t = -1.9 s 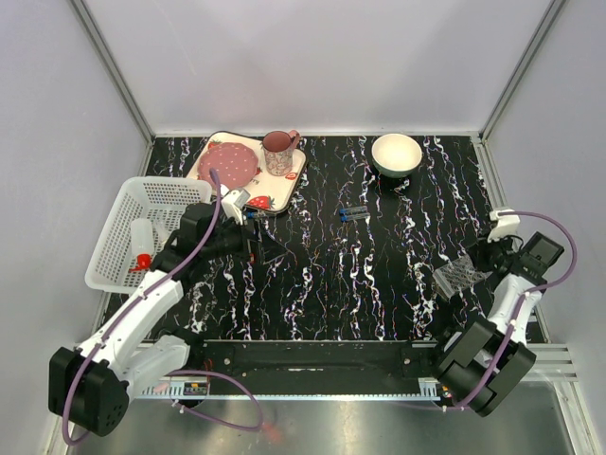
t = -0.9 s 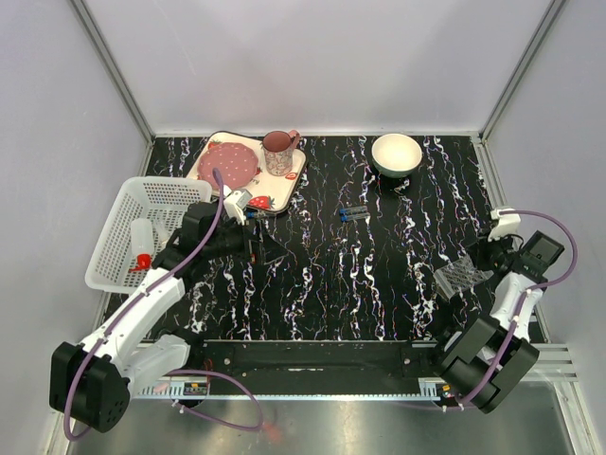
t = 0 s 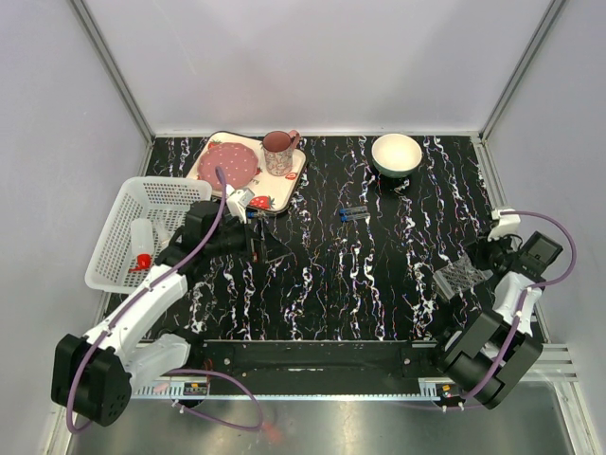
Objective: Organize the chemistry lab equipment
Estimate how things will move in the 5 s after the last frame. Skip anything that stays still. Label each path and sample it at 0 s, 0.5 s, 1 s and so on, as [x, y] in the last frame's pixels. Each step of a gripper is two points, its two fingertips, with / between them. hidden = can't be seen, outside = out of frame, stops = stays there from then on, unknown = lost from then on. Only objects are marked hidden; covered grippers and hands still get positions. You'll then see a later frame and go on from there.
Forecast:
blue-capped test tube: [260, 214] [260, 214] [260, 214] hidden hidden [260, 214] [260, 214] [261, 215] [268, 217] [272, 219] hidden
robot's left gripper: [271, 245]/[290, 250] [273, 246]/[291, 250] [273, 245]/[291, 250] [274, 238]/[294, 242] [298, 220]/[319, 231] [249, 211]/[272, 217] [246, 210]/[269, 217] [247, 211]/[270, 219] [251, 213]/[269, 219] [261, 229]/[273, 232] [262, 236]/[277, 240]
robot's right gripper: [466, 246]/[469, 246] [463, 248]/[468, 247] [463, 247]/[470, 246] [463, 234]/[471, 232] [423, 237]/[430, 232] [416, 234]/[423, 231] stops

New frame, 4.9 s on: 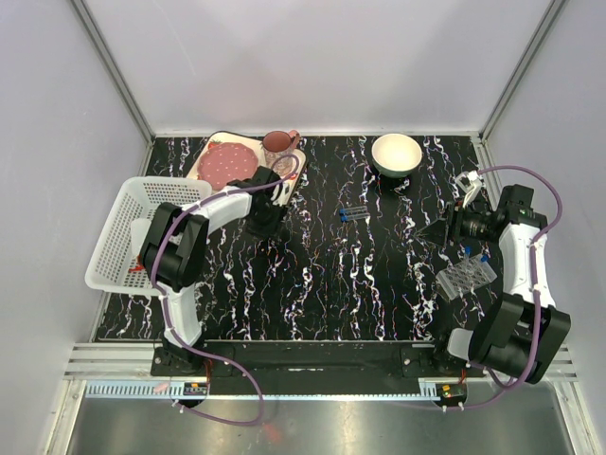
blue-capped test tube: hidden [274, 221] [274, 221] [275, 219] [313, 254] [333, 278] [342, 287] [345, 296] [336, 248] [337, 231] [338, 222]
robot's left gripper: [263, 237]/[278, 241] [257, 212]/[276, 219] [261, 220]/[275, 226] [272, 226]/[273, 226] [304, 261]/[305, 261] [344, 291]/[345, 291] [348, 294]/[349, 294] [328, 280]/[334, 279] [299, 243]/[308, 250] [322, 225]/[330, 231] [338, 217]/[340, 219]
robot's right gripper: [415, 234]/[422, 230] [415, 234]/[422, 230] [415, 235]/[422, 231] [415, 235]/[422, 231] [406, 250]/[414, 226] [369, 295]/[359, 261] [360, 291]/[354, 279] [355, 293]/[355, 291] [342, 255]/[342, 254] [340, 235]/[340, 235] [340, 232]/[340, 232]

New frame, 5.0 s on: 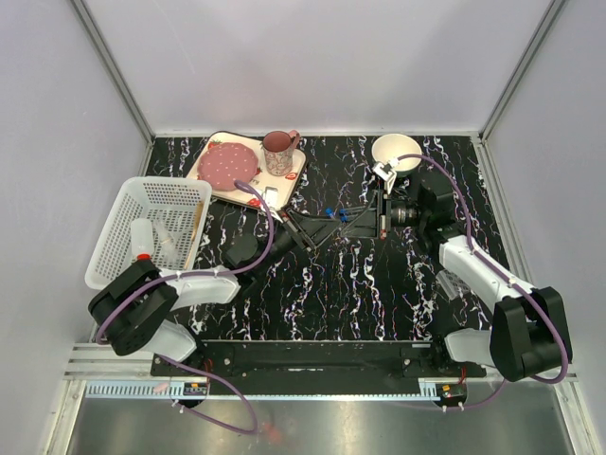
blue-capped test tube: [338, 222] [339, 220] [336, 219] [333, 232] [342, 246] [345, 251] [349, 252] [364, 247] [424, 227] [449, 239] [456, 252]
robot's left gripper: [338, 218]/[341, 220] [342, 221]/[343, 222] [339, 219]/[340, 220] [333, 228]/[334, 229] [348, 249]/[349, 250] [350, 250]/[351, 251] [350, 251]/[351, 252] [337, 241]/[343, 249] [254, 213]/[279, 226] [242, 233]/[268, 248] [240, 232]/[266, 248]
robot's right gripper: [341, 232]/[341, 232] [343, 230]/[343, 230] [345, 237]/[346, 234] [355, 235]/[358, 223] [345, 243]/[348, 234] [345, 243]/[347, 237] [345, 243]/[345, 242] [358, 238]/[359, 237] [424, 216]/[425, 215] [458, 226]/[460, 226] [455, 244]/[457, 244]

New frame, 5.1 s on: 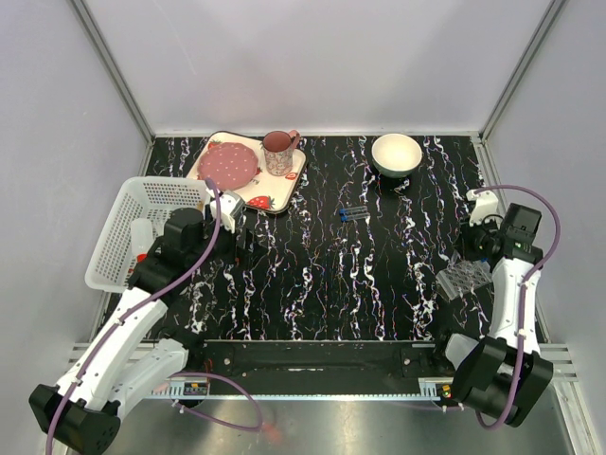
blue-capped test tube: [456, 255] [456, 258] [456, 259] [455, 262] [452, 266] stops
robot's left gripper: [240, 232]/[267, 248] [241, 233]/[267, 249] [241, 233]/[267, 249] [242, 233]/[268, 249] [243, 234]/[269, 250] [244, 235]/[269, 251] [244, 235]/[270, 251] [254, 242]/[276, 257] [296, 242]/[317, 257] [337, 203]/[348, 209] [334, 203]/[341, 205]
robot's right gripper: [456, 245]/[458, 244] [458, 246]/[460, 246] [458, 249]/[460, 248] [455, 252]/[457, 251] [453, 257]/[456, 256] [453, 257]/[459, 256] [454, 255]/[463, 253] [452, 230]/[461, 227] [430, 228]/[436, 226] stops

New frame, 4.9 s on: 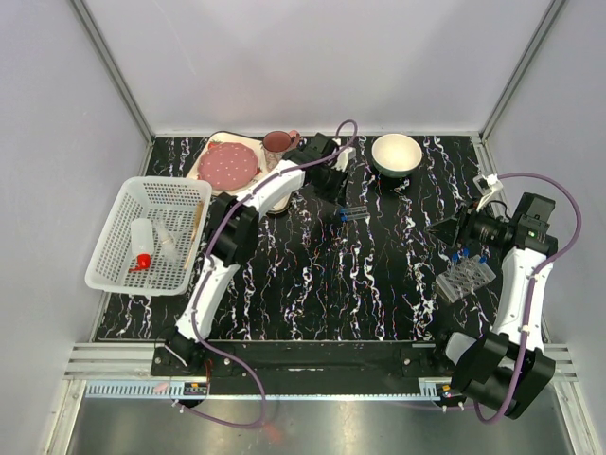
blue-capped test tube: [353, 209] [353, 209] [353, 209] [353, 209] [353, 209] [353, 206] [352, 201] [351, 195] [363, 204] [363, 200] [364, 198]
robot's left gripper: [337, 203]/[344, 206] [309, 195]/[325, 200] [206, 186]/[238, 190] [213, 219]/[243, 225] [215, 221]/[245, 228] [215, 221]/[245, 228] [221, 223]/[250, 231] [270, 221]/[286, 224] [338, 217]/[350, 218] [355, 212]/[368, 212] [362, 212]/[370, 212]
robot's right gripper: [426, 228]/[433, 225] [405, 226]/[410, 221] [358, 219]/[360, 206] [353, 207]/[353, 196] [354, 210]/[355, 202] [355, 211]/[356, 206] [353, 204]/[353, 203] [350, 198]/[350, 198] [362, 207]/[362, 207] stops

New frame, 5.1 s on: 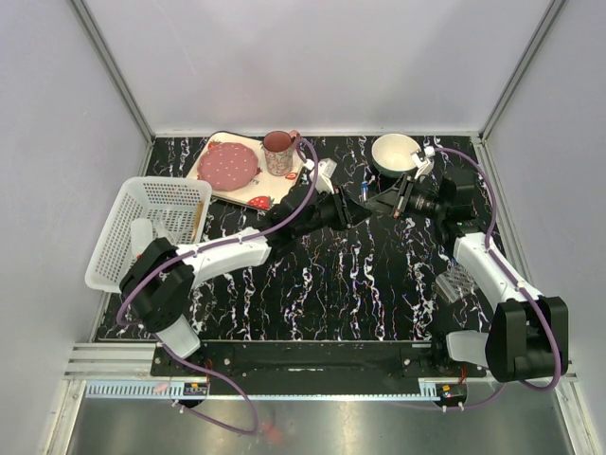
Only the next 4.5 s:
blue-capped test tube: [365, 198] [356, 207] [334, 230] [343, 242] [347, 245] [348, 244] [389, 228] [455, 244] [468, 255] [465, 260]
robot's left gripper: [366, 211]/[371, 211] [353, 215]/[355, 215] [332, 244]/[333, 246] [339, 258]/[340, 260] [344, 259]/[346, 261] [347, 258]/[348, 259] [309, 231]/[326, 247] [250, 233]/[276, 244] [241, 232]/[268, 243] [238, 230]/[265, 242]
robot's right gripper: [364, 204]/[364, 204] [361, 210]/[368, 209] [362, 231]/[367, 216] [350, 245]/[352, 237] [345, 245]/[347, 240] [346, 242]/[346, 241] [389, 222]/[391, 220] [467, 236]/[470, 236] [460, 265]/[463, 264] [458, 263]/[461, 263]

